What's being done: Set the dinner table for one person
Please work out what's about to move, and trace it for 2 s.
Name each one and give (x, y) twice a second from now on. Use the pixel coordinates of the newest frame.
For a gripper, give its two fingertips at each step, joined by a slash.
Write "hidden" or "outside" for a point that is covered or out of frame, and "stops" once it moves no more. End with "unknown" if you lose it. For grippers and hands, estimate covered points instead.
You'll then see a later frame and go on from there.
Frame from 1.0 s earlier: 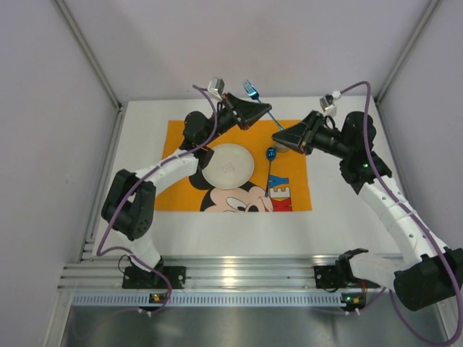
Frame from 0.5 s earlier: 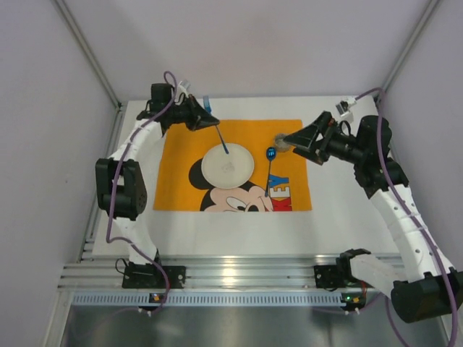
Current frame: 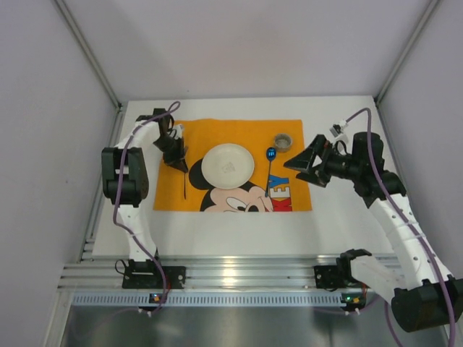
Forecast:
robot's left gripper: (187, 171)/(187, 171) (182, 172)/(190, 171) (161, 159)/(180, 156) (146, 182)/(166, 178) (149, 178)/(171, 174)
robot's right gripper: (285, 164)/(297, 174) (283, 165)/(296, 177) (284, 166)/(298, 178) (295, 175)/(312, 183) (303, 184)/(323, 191)

